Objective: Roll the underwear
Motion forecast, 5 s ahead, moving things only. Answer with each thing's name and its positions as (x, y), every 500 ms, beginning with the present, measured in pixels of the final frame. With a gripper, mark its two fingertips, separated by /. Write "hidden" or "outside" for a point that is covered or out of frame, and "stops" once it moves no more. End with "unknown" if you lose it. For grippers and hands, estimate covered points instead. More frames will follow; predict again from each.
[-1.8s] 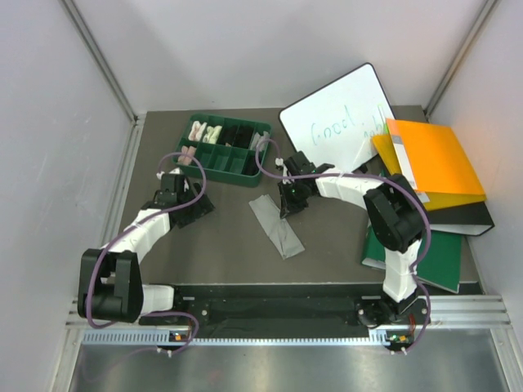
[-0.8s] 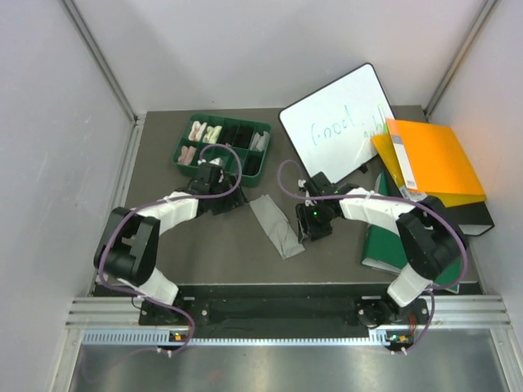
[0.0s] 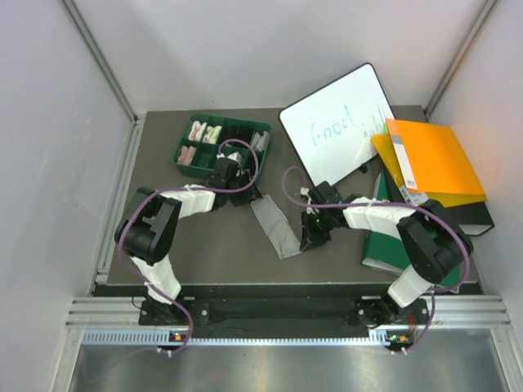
grey underwear: (276, 226) (276, 220) (275, 213) (274, 205) (274, 205) (274, 206) (276, 209) (279, 211) stops
left gripper: (261, 197)/(254, 185) (261, 194)/(255, 183) (260, 195)/(256, 183) (261, 198)/(257, 185) (263, 197)/(260, 183) (265, 200)/(262, 185) (266, 215)/(262, 196) (268, 230)/(263, 208) (270, 244)/(263, 220) (269, 244)/(263, 219) (266, 240)/(263, 224)
right gripper: (301, 251)/(302, 246) (306, 235)/(305, 230) (309, 216)/(307, 212) (307, 202)/(305, 196) (305, 206)/(302, 194) (302, 207)/(298, 191) (296, 202)/(293, 186) (290, 197)/(288, 180) (285, 191)/(282, 175) (290, 198)/(292, 178) (291, 213)/(295, 188)

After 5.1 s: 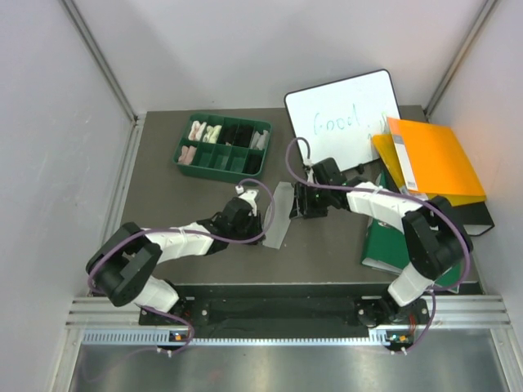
grey underwear: (279, 215) (278, 224) (275, 231) (273, 232) (272, 232) (271, 233) (269, 235) (266, 238) stops
left gripper: (265, 239)/(262, 226) (264, 249)/(262, 243) (261, 255)/(259, 250) (255, 256)/(253, 252) (252, 256)/(250, 252) (250, 256)/(248, 252) (244, 253)/(239, 239) (238, 245)/(227, 222) (240, 238)/(222, 219) (247, 246)/(231, 227) (254, 249)/(241, 232)
right gripper: (290, 218)/(295, 192) (292, 236)/(294, 211) (277, 264)/(274, 246) (268, 269)/(262, 257) (260, 268)/(254, 258) (254, 267)/(248, 258) (253, 265)/(248, 259) (255, 262)/(251, 257) (262, 257)/(258, 253) stops

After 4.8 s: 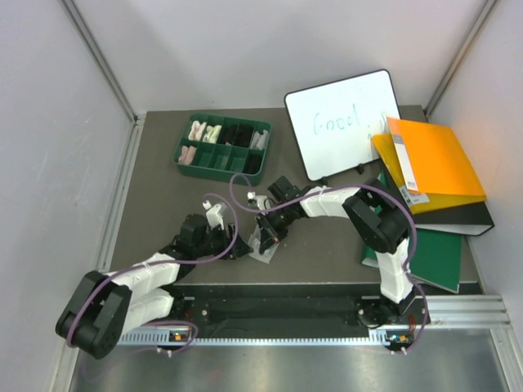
left gripper: (253, 251)/(239, 232) (255, 246)/(244, 232) (253, 242)/(247, 233) (254, 240)/(247, 232) (254, 239)/(246, 231) (255, 236)/(239, 219) (257, 240)/(248, 230) (256, 241)/(252, 237) stops
right gripper: (263, 253)/(260, 251) (263, 253)/(260, 251) (263, 250)/(259, 244) (270, 247)/(274, 230) (271, 245)/(277, 227) (274, 243)/(277, 235) (274, 242)/(277, 235) (271, 249)/(270, 241) (263, 265)/(256, 255) (259, 265)/(253, 257) (259, 262)/(256, 258)

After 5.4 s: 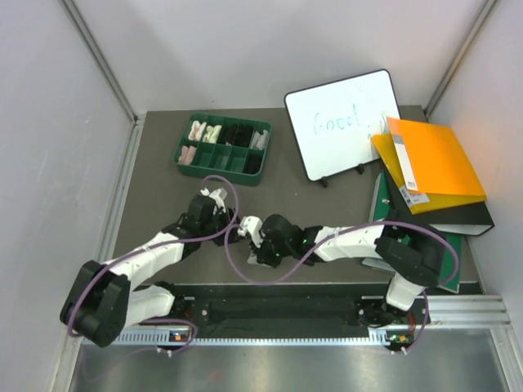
grey underwear: (268, 244) (271, 243) (274, 241) (275, 239) stops
left gripper: (248, 238)/(241, 221) (253, 243)/(240, 227) (262, 247)/(248, 231) (266, 249)/(252, 234) (264, 245)/(259, 238) (267, 243)/(263, 238) (268, 243)/(264, 238) (268, 241)/(261, 232) (269, 238)/(258, 224) (267, 237)/(261, 229) (266, 237)/(263, 233)
right gripper: (262, 264)/(258, 259) (266, 257)/(262, 254) (270, 252)/(266, 250) (270, 249)/(267, 247) (269, 246)/(266, 241) (274, 241)/(282, 221) (275, 249)/(283, 225) (279, 247)/(284, 230) (283, 246)/(286, 235) (285, 243)/(287, 229) (280, 254)/(272, 236)

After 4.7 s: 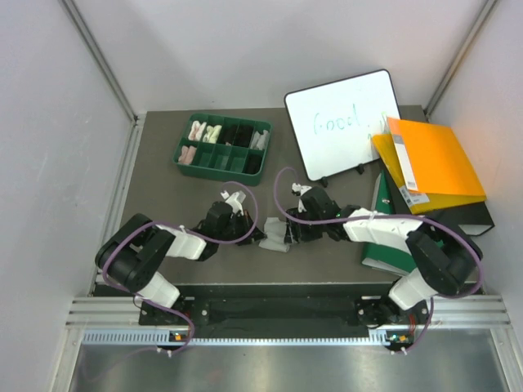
grey underwear: (275, 234) (275, 235) (275, 237) (272, 243) (269, 250) (271, 249) (272, 246) stops
left gripper: (266, 237)/(263, 233) (266, 237)/(263, 233) (266, 238)/(263, 234) (260, 240)/(255, 229) (255, 242)/(246, 225) (261, 245)/(249, 231) (263, 246)/(253, 236) (259, 246)/(255, 241) stops
right gripper: (286, 243)/(287, 225) (277, 259)/(266, 241) (275, 258)/(266, 245) (273, 260)/(267, 252) (271, 263)/(267, 259) (270, 257)/(267, 255) (271, 251)/(268, 248) (271, 248)/(268, 245) (279, 235)/(271, 232) (274, 235)/(266, 234) (270, 244)/(265, 242)

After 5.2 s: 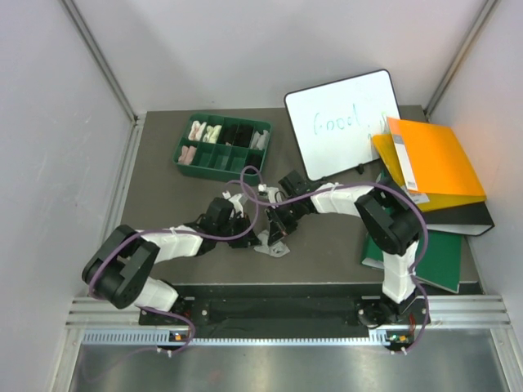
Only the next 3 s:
grey underwear: (272, 244) (272, 205) (249, 178) (237, 165) stops
left gripper: (261, 243)/(257, 238) (230, 199)/(215, 176) (217, 203)/(204, 178) (210, 205)/(199, 179) (209, 205)/(199, 179) (207, 205)/(196, 178) (203, 205)/(190, 178)
right gripper: (271, 246)/(268, 243) (272, 204)/(269, 202) (250, 179)/(247, 176) (238, 168)/(234, 165) (236, 168)/(230, 165) (243, 167)/(235, 162) (254, 162)/(246, 155)

